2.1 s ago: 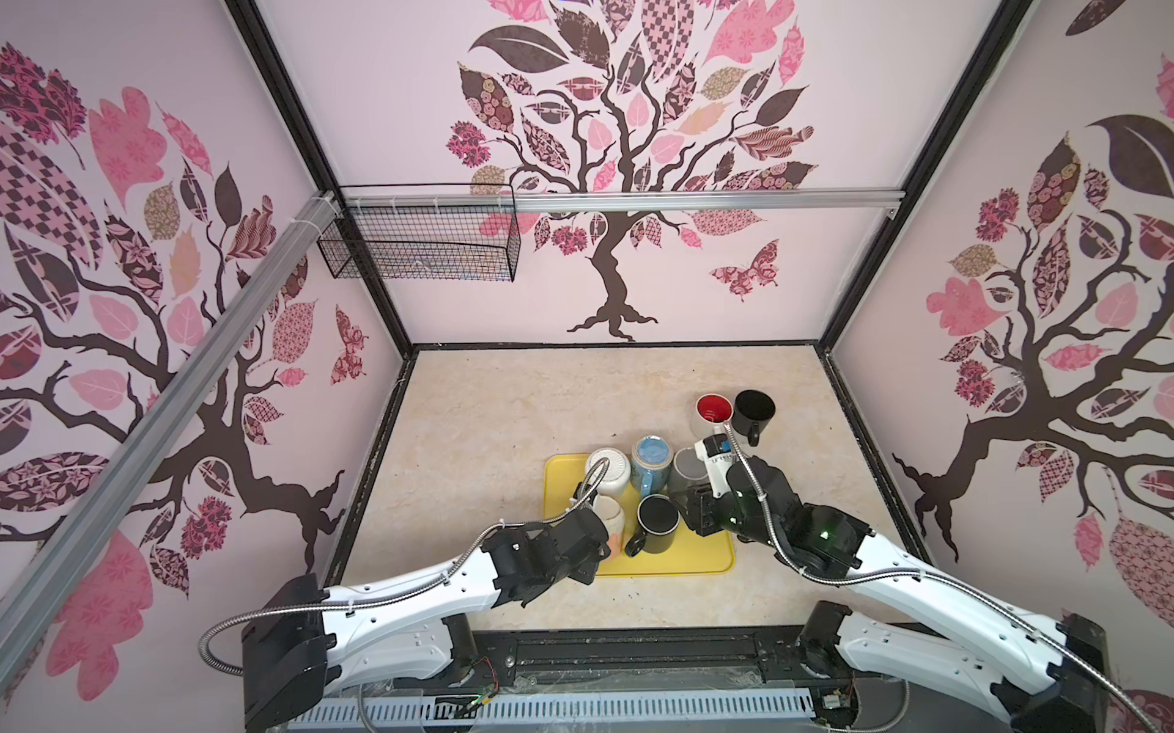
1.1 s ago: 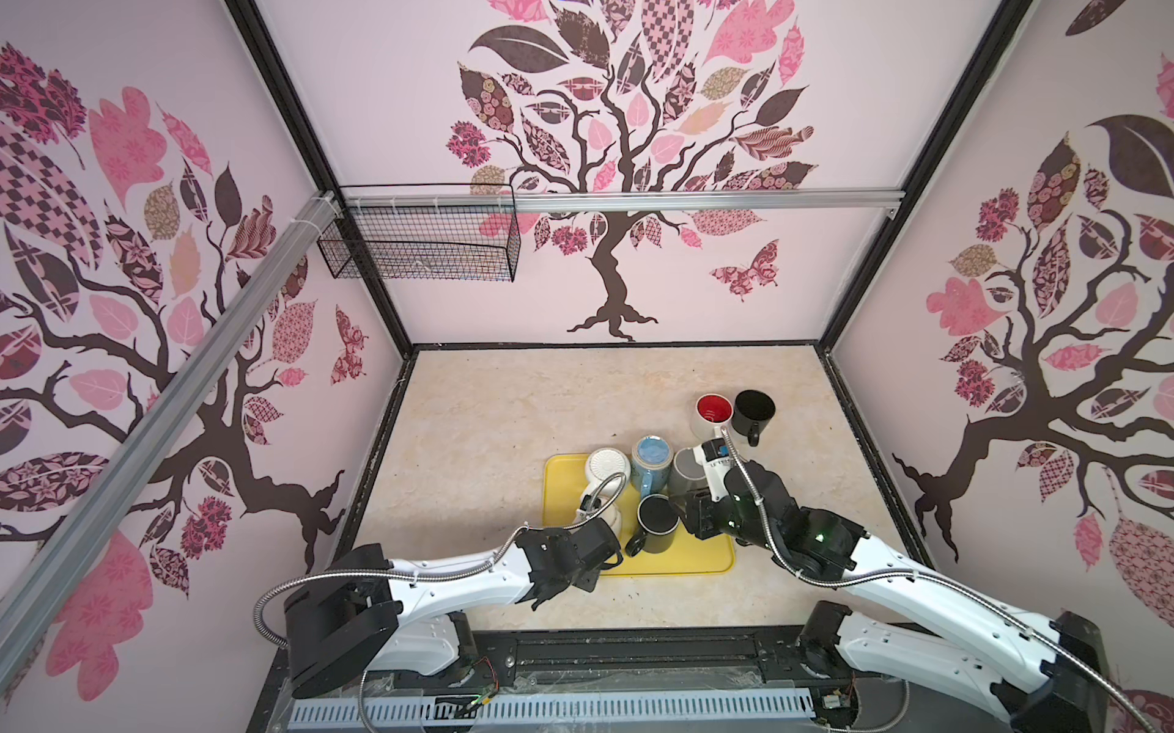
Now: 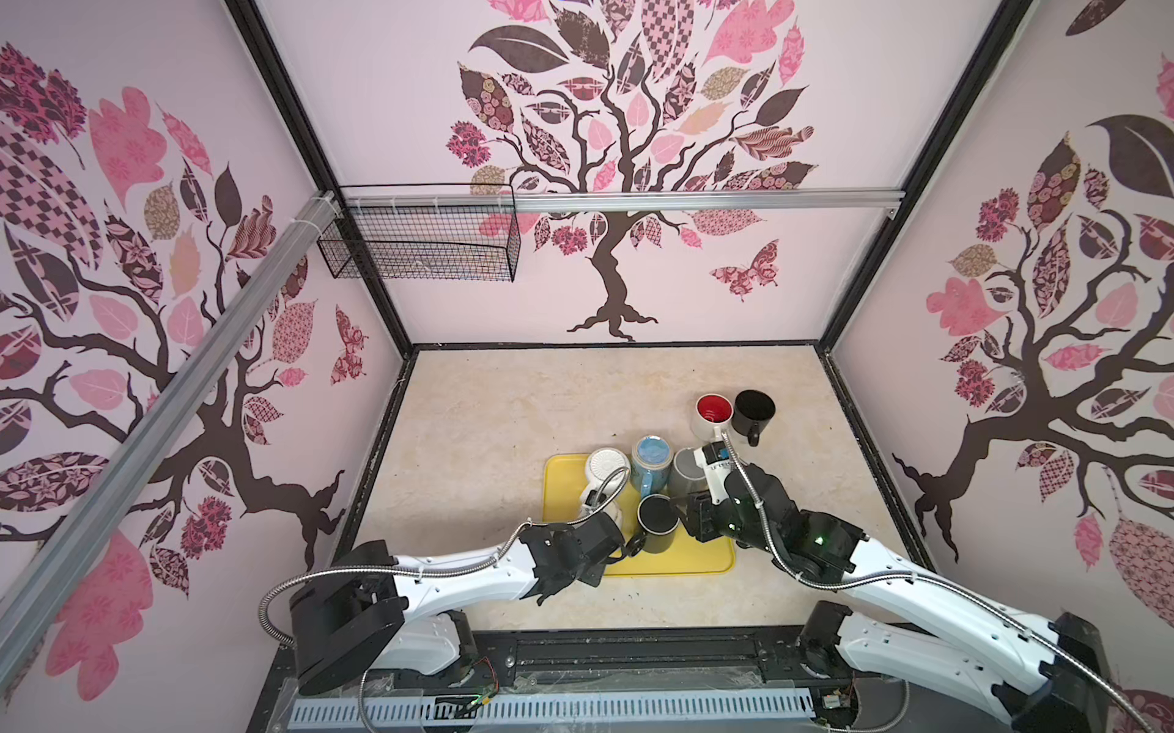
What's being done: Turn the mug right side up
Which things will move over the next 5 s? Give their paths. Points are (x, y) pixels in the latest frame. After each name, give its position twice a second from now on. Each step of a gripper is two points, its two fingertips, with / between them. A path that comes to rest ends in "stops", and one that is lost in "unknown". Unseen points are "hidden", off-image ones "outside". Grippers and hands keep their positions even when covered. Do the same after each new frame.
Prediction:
peach and cream mug: (604, 524) (602, 520) (584, 478) (596, 453) (613, 438) (612, 437) (608, 435) stops
left gripper: (598, 550)/(607, 555) (595, 545)/(604, 552) (581, 505)/(587, 512) (598, 482)/(603, 489) (619, 469)/(624, 476) (619, 469)/(625, 476) (616, 468)/(622, 473) stops
right gripper: (682, 522)/(697, 502) (678, 518)/(691, 499) (664, 505)/(674, 491) (651, 498)/(659, 487) (640, 492)/(647, 483) (629, 479)/(636, 470) (621, 473)/(629, 466) stops

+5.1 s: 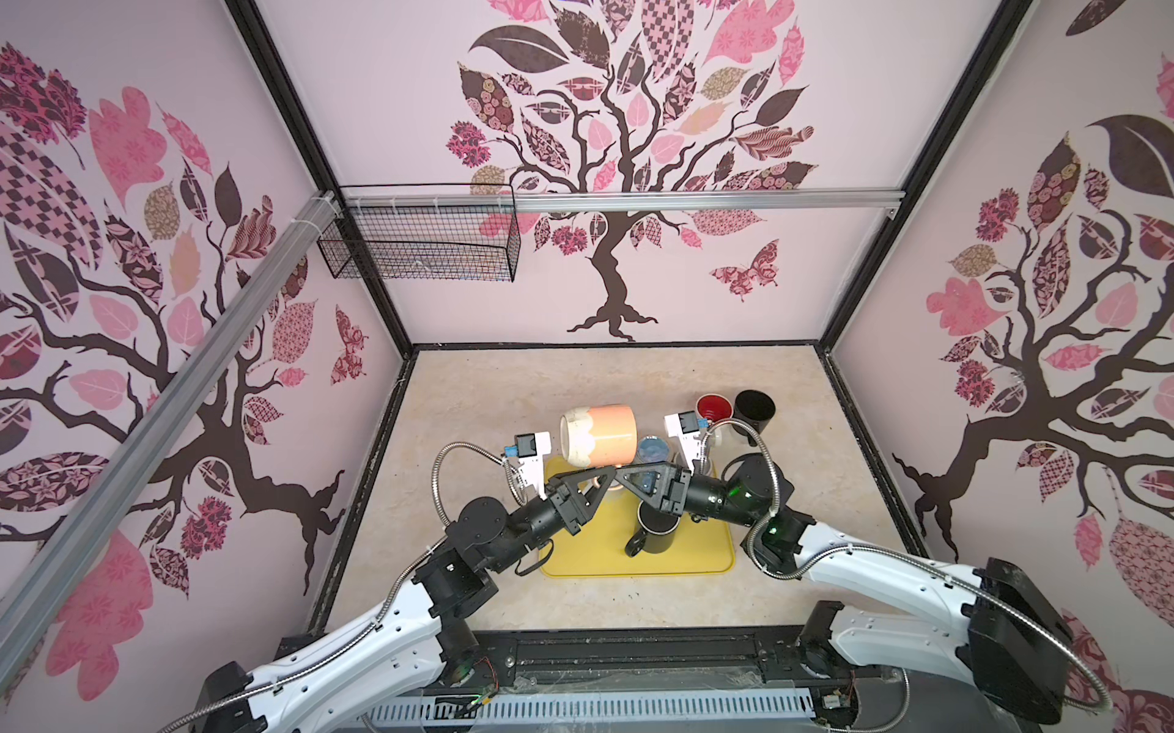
peach and cream mug: (600, 438) (600, 442) (600, 444) (599, 437) (594, 425) (583, 421) (577, 430) (593, 410) (613, 383) (637, 365) (666, 381)
left gripper: (609, 469)/(614, 475) (609, 473)/(614, 478) (609, 475)/(614, 481) (609, 468)/(614, 473) (607, 455)/(612, 461) (600, 451)/(606, 456) (593, 460)/(600, 464) (562, 463)/(582, 467) (531, 466)/(565, 471) (521, 475)/(560, 476) (531, 475)/(571, 476)
right gripper: (613, 475)/(620, 467) (613, 478)/(620, 471) (613, 481)/(620, 474) (614, 472)/(620, 466) (612, 459)/(618, 453) (606, 452)/(611, 447) (599, 459)/(605, 453) (609, 435)/(614, 430) (623, 406)/(627, 400) (641, 389)/(646, 383) (668, 404)/(673, 399)

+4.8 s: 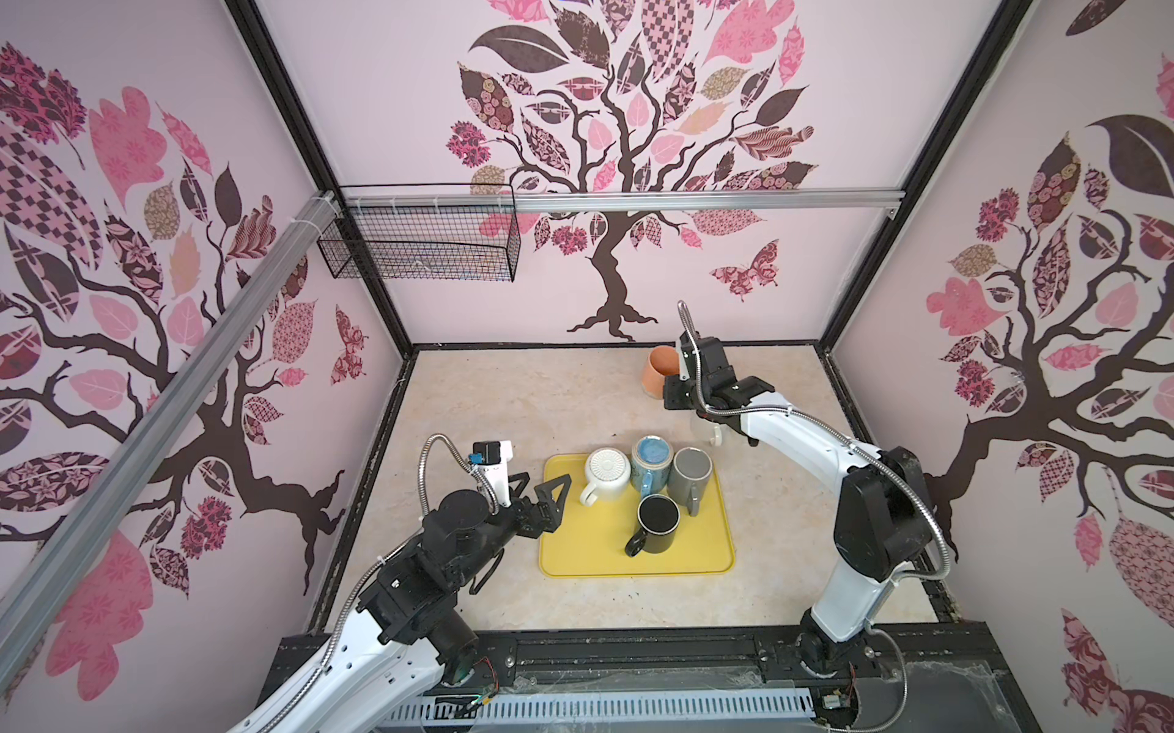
peach and cream mug: (664, 372) (671, 398) (675, 405) stops
left gripper: (528, 475)/(569, 476) (537, 475)/(576, 476) (539, 475)/(580, 478) (537, 475)/(577, 477) (534, 475)/(575, 477) (543, 479)/(576, 485) (567, 488)/(589, 503) (579, 491)/(598, 505) stops
right gripper: (666, 396)/(671, 390) (671, 421)/(677, 416) (675, 429)/(681, 423) (674, 432)/(684, 426) (673, 436)/(687, 428) (679, 430)/(695, 415) (668, 464)/(684, 445) stops

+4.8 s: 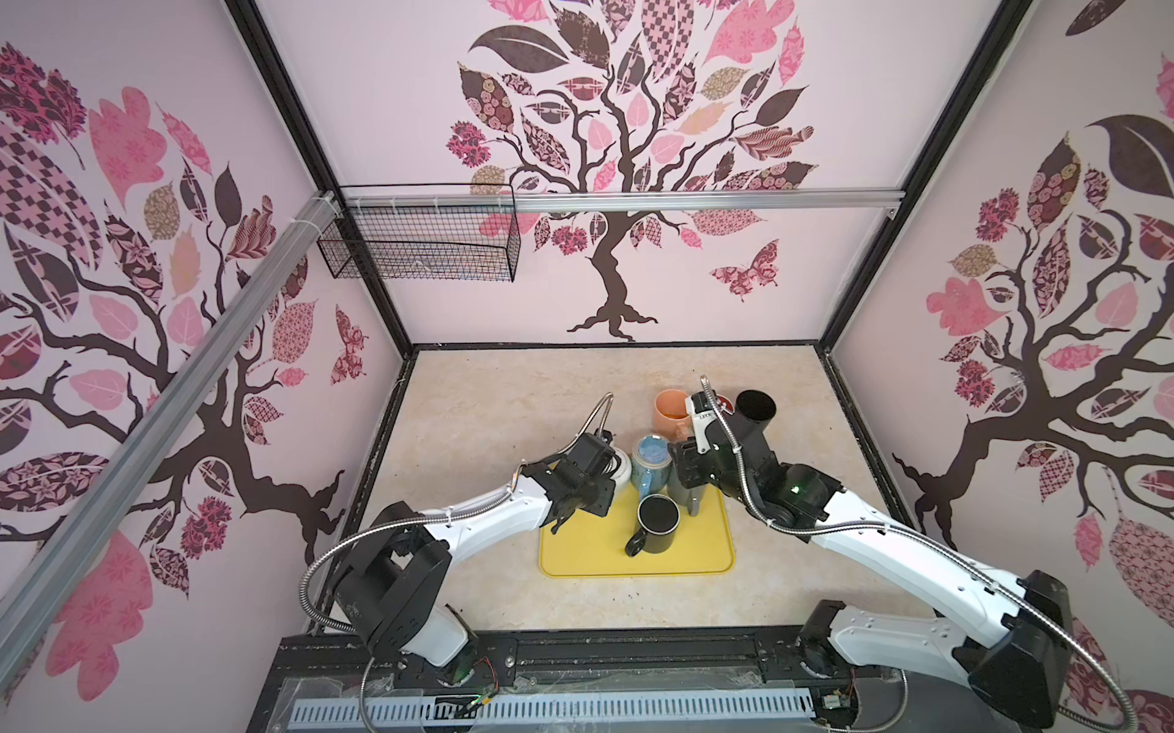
white mug: (607, 473) (606, 468) (605, 461) (604, 455) (584, 418) (600, 408) (614, 404) stops
left gripper: (585, 493)/(594, 502) (586, 490)/(594, 498) (587, 485)/(594, 492) (587, 477)/(594, 484) (575, 443)/(582, 451) (588, 430)/(594, 438) (598, 426)/(604, 433) (602, 423)/(608, 430) stops
right gripper: (673, 469)/(688, 451) (673, 469)/(688, 451) (668, 472)/(677, 453) (659, 476)/(658, 456) (637, 475)/(648, 461) (625, 461)/(641, 453) (619, 452)/(636, 445) (618, 442)/(632, 436) (617, 432)/(628, 426) stops

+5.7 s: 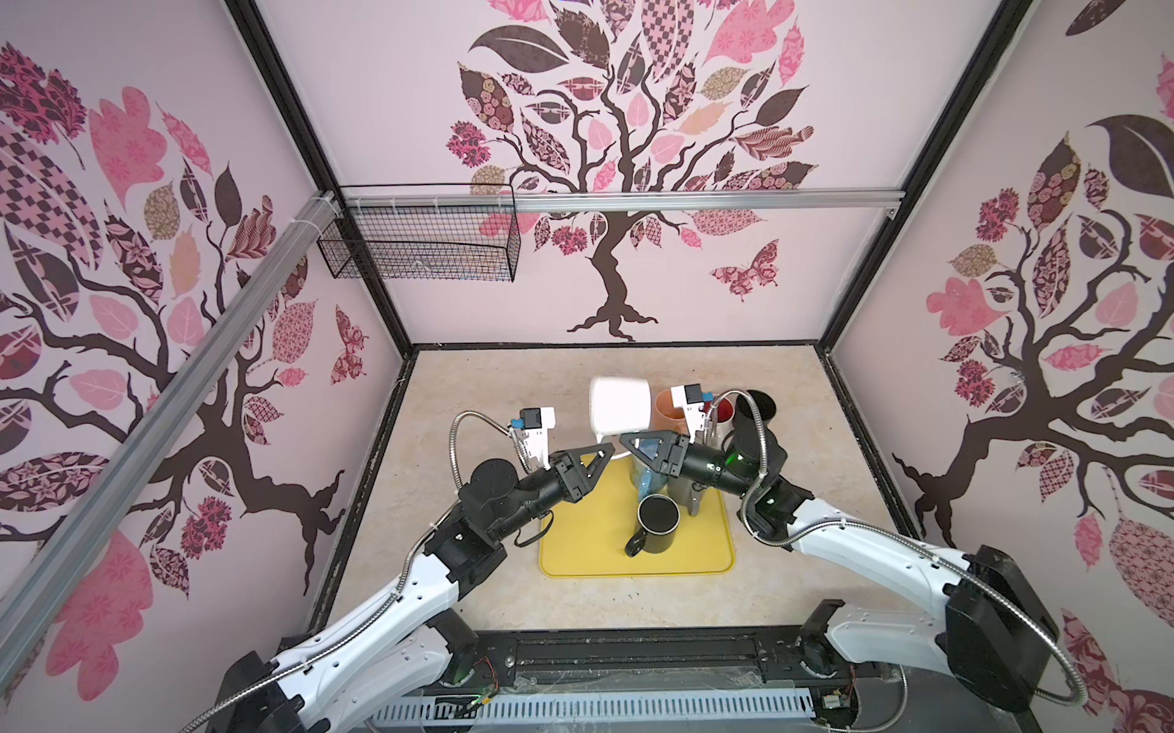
left gripper: (607, 443)/(613, 449) (607, 439)/(614, 445) (607, 435)/(614, 440) (604, 434)/(612, 441) (570, 449)/(594, 448) (552, 461)/(583, 455) (549, 467)/(579, 462) (546, 474)/(575, 469) stops

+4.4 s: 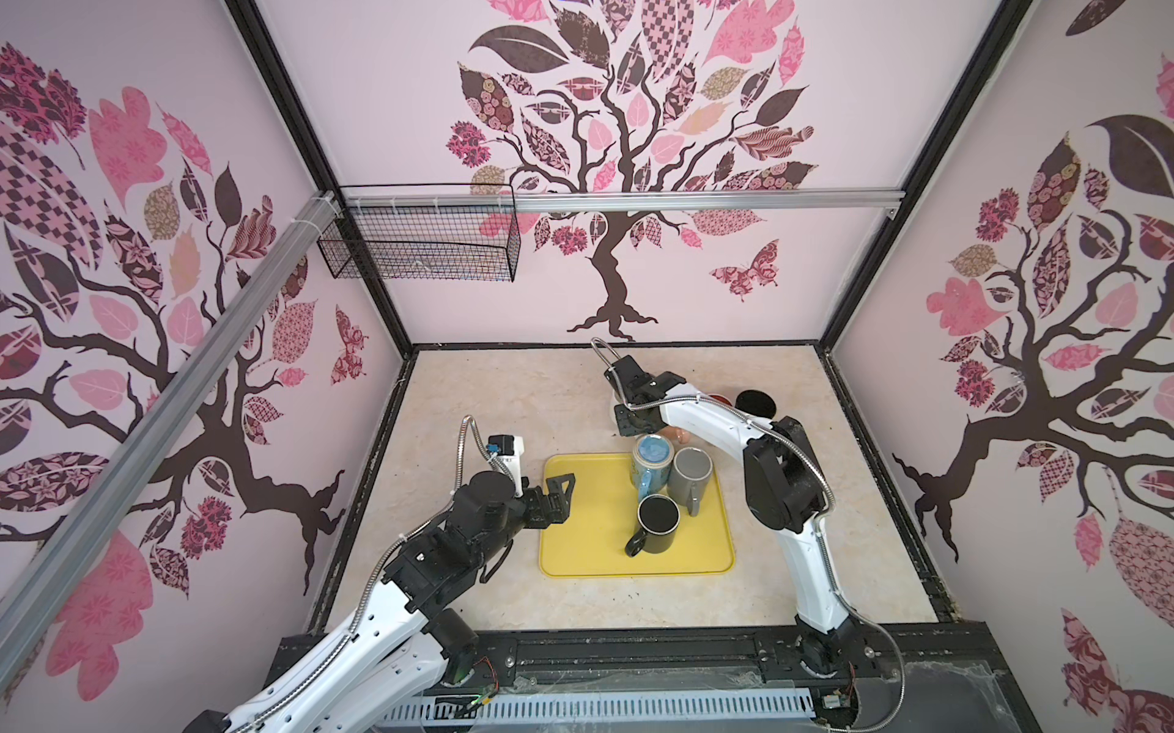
left gripper: (545, 480)/(574, 475) (544, 481)/(572, 476) (543, 482)/(570, 477) (544, 485)/(571, 480) (562, 510)/(586, 511) (581, 523)/(606, 528) (619, 535)/(639, 550) (625, 539)/(644, 555) stops
right gripper: (629, 431)/(637, 425) (627, 433)/(639, 427) (626, 432)/(642, 426) (630, 406)/(646, 395) (640, 478)/(657, 463) (672, 502)/(688, 486) (682, 508)/(697, 487) stops

